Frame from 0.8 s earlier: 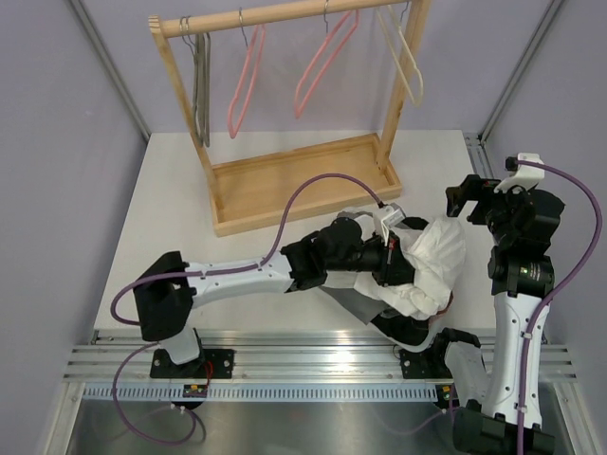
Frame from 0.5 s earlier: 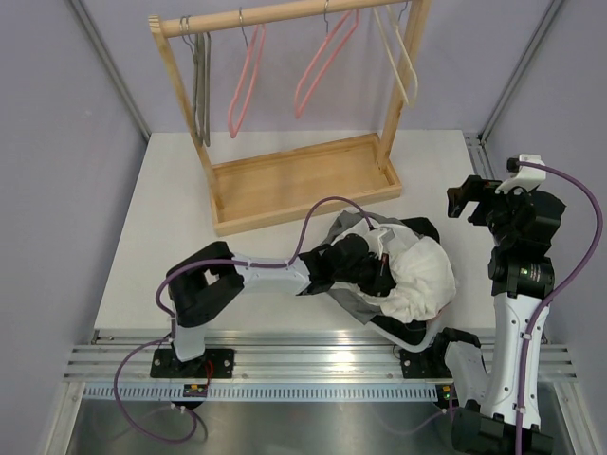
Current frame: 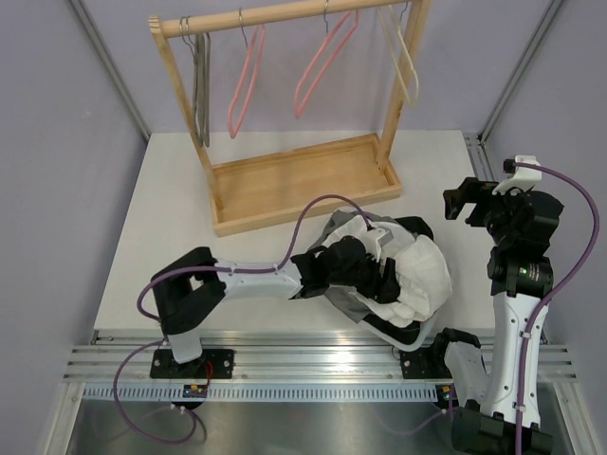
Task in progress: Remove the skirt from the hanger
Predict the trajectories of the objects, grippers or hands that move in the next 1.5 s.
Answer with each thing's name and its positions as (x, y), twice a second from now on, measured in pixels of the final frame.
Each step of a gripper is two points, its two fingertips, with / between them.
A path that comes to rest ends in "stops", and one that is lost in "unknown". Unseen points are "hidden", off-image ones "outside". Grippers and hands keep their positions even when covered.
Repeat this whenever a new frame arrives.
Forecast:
white skirt: (392, 270) (387, 269) (380, 267) (376, 266)
robot's left gripper: (388, 287)/(404, 295) (367, 271)/(387, 287) (337, 236)/(363, 260) (259, 239)/(294, 253)

